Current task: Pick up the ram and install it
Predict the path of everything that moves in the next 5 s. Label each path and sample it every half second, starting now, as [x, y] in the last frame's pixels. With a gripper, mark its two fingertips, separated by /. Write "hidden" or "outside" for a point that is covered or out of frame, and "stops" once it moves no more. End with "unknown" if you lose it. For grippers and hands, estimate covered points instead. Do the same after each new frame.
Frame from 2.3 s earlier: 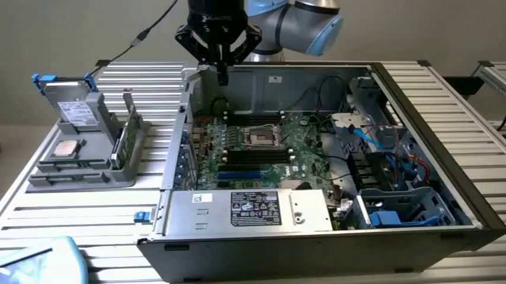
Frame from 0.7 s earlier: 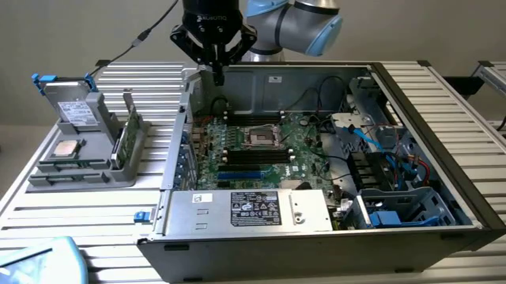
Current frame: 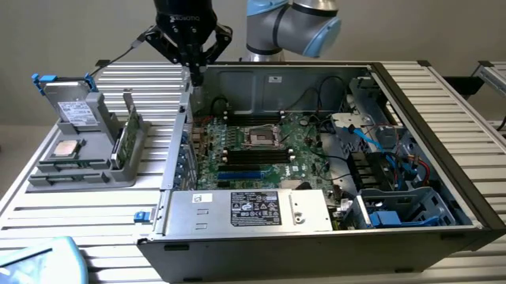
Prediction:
gripper: [199, 82]/[199, 82] [186, 82]/[186, 82] [173, 83]/[172, 83] [159, 83]/[159, 83] [146, 84]/[146, 84] [132, 84]/[132, 84] [119, 84]/[119, 84] [105, 84]/[105, 84] [91, 85]/[91, 85] [77, 87]/[77, 87] [62, 90]/[62, 90]

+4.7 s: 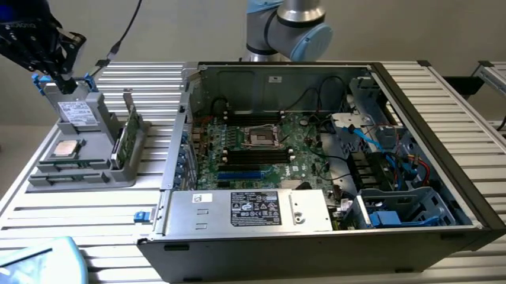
gripper: [71, 88]/[71, 88] [56, 92]/[56, 92] [48, 95]/[48, 95] [48, 95]/[48, 95] [47, 95]/[47, 95] [47, 95]/[47, 95] [47, 95]/[47, 95] [48, 97]/[48, 97] [49, 99]/[48, 99] stops

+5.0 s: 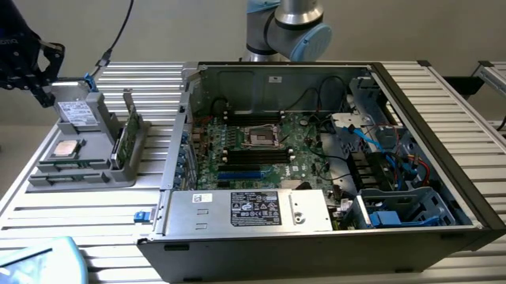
gripper: [49, 101]/[49, 101] [49, 103]/[49, 103] [49, 104]/[49, 104] [50, 106]/[50, 106] [50, 107]/[50, 107] [51, 109]/[50, 109] [51, 111]/[51, 112] [52, 114]/[52, 114] [53, 116]/[53, 116] [54, 119]/[54, 119] [55, 121]/[55, 121]

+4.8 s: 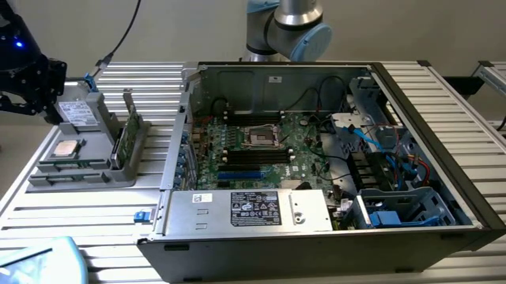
gripper: [55, 120]/[55, 120] [55, 122]/[55, 122] [56, 124]/[56, 124] [56, 126]/[56, 126] [56, 127]/[56, 127] [56, 128]/[56, 128] [56, 128]/[56, 128] [58, 124]/[53, 132] [57, 123]/[51, 134] [56, 128]/[50, 138] [56, 133]/[50, 143]

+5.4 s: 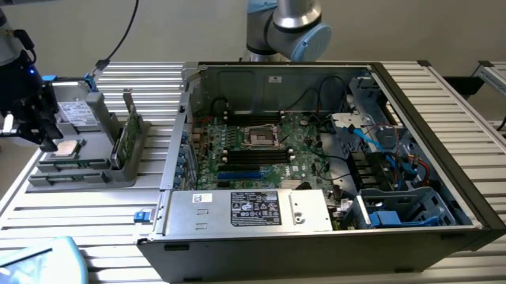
gripper: [55, 137]/[50, 148] [55, 142]/[50, 153] [56, 146]/[52, 157] [59, 149]/[54, 160] [61, 153]/[56, 164] [63, 156]/[59, 167] [65, 159]/[61, 170] [67, 162]/[63, 173] [68, 166]/[64, 177] [68, 169]/[65, 180] [70, 172]/[67, 183]

